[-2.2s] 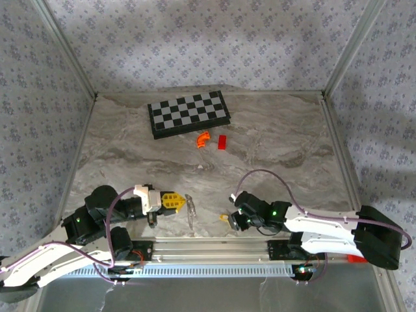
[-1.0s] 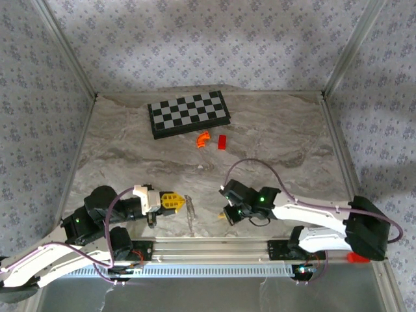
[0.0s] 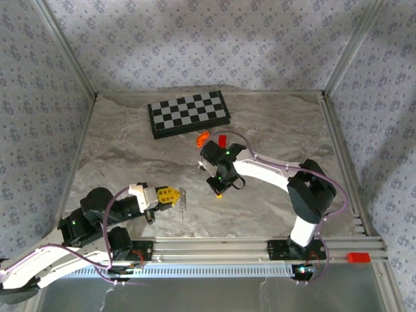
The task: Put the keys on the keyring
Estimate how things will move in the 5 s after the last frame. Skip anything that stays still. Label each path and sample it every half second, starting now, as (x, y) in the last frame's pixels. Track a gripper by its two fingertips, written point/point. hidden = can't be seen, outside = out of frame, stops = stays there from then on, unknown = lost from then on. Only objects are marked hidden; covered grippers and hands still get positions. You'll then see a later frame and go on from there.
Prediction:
key with yellow tag: (219, 194) (229, 205) (235, 212) (235, 212) (230, 213) (229, 214) (229, 214) (228, 214) (227, 213) (228, 213) (231, 212)
robot's right gripper: (218, 190)/(218, 190) (225, 201)/(225, 201) (230, 210)/(230, 210) (228, 213)/(230, 210) (225, 212)/(235, 205) (229, 216)/(239, 210) (229, 216)/(234, 212) (228, 213)/(230, 212) (226, 214)/(228, 212) (225, 213)/(226, 213) (228, 209)/(228, 209)

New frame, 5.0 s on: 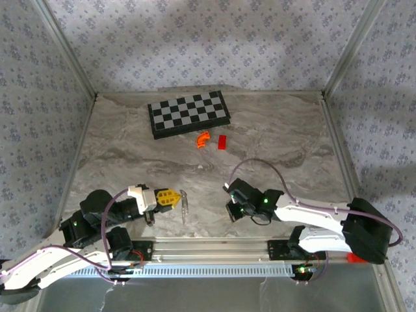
key with yellow tag: (231, 212) (248, 220) (248, 220) hidden (240, 216) (239, 216) (238, 215) hidden hidden hidden hidden
robot's right gripper: (229, 208)/(229, 208) (243, 217)/(243, 217) (237, 217)/(244, 213) (240, 219)/(254, 216) (243, 218)/(249, 218) (241, 217)/(246, 216) (240, 216)/(245, 214) (235, 217)/(245, 213) (235, 216)/(243, 211) (235, 217)/(241, 214) (236, 217)/(240, 215)

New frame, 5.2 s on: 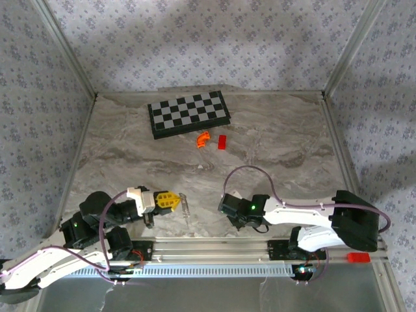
large metal keyring: (185, 207) (185, 207) (184, 207) (183, 207) (181, 206) (188, 203) (197, 201) (197, 204) (195, 207) (194, 209) (194, 205)
key with yellow tag: hidden hidden hidden hidden hidden hidden (214, 200) (206, 200) (203, 200) (202, 200) (200, 199)
robot's left gripper: (181, 198)/(181, 198) (180, 198)/(180, 198) (179, 198)/(179, 198) (178, 197)/(178, 197) (178, 195)/(178, 195) (188, 192)/(188, 192) (193, 193)/(193, 193) (193, 195)/(193, 195) stops
robot's right gripper: (237, 217)/(239, 215) (236, 216)/(238, 214) (237, 217)/(241, 213) (238, 217)/(241, 215) (237, 213)/(237, 213) (222, 203)/(222, 203) (213, 198)/(213, 198) (204, 200)/(204, 199) (202, 198)/(202, 198) stops

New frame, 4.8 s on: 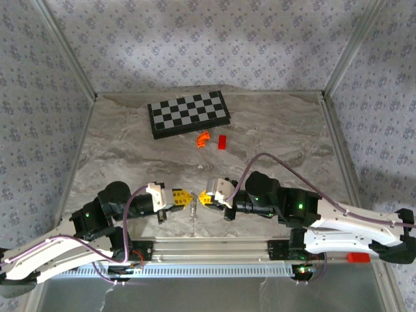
large metal keyring: (193, 209) (195, 203) (196, 205) (196, 207) (197, 206) (198, 206) (200, 207) (202, 207) (203, 206) (202, 205) (202, 208)
robot's left gripper: (193, 197)/(193, 197) (193, 197)/(193, 197) (194, 197)/(194, 197) (196, 197)/(196, 197) (198, 198)/(198, 198) (198, 198)/(198, 198) (199, 198)/(199, 198) (200, 195)/(200, 195) (201, 193)/(201, 193) (201, 193)/(201, 193) (199, 198)/(199, 198)
robot's right gripper: (201, 197)/(201, 197) (199, 197)/(199, 197) (199, 199)/(199, 198) (201, 199)/(201, 199) (202, 200)/(202, 200) (202, 200)/(202, 200) (204, 201)/(204, 201) (205, 200)/(205, 199) (206, 201)/(207, 198) (210, 203)/(211, 198) (211, 203)/(213, 191)

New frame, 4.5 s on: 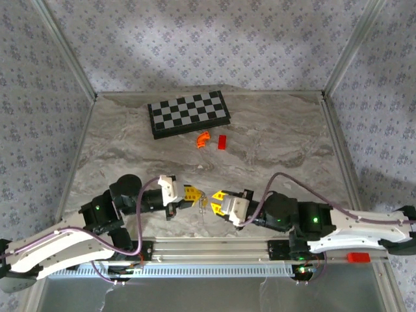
robot's right gripper: (212, 203)/(213, 196) (210, 204)/(212, 192) (207, 203)/(208, 195) (205, 203)/(206, 196) (205, 202)/(205, 199) (205, 199)/(205, 199) (209, 197)/(210, 197) (209, 199)/(209, 199) (209, 200)/(209, 199) (208, 199)/(209, 195) (209, 200)/(211, 187)

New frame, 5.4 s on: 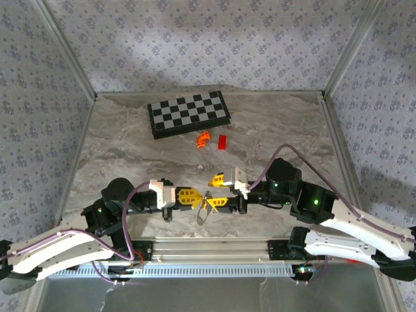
large metal keyring: (204, 209) (205, 210) (203, 207) (204, 206) (203, 204) (201, 201) (201, 202) (202, 204) (204, 204) stops
robot's right gripper: (208, 200)/(209, 185) (208, 198)/(208, 187) (208, 195)/(208, 194) (206, 193)/(206, 192) (206, 195)/(206, 195) (206, 195)/(207, 189) (206, 197)/(206, 191) (205, 195)/(205, 195) (205, 195)/(205, 194) (204, 196)/(204, 196) (205, 195)/(205, 193)

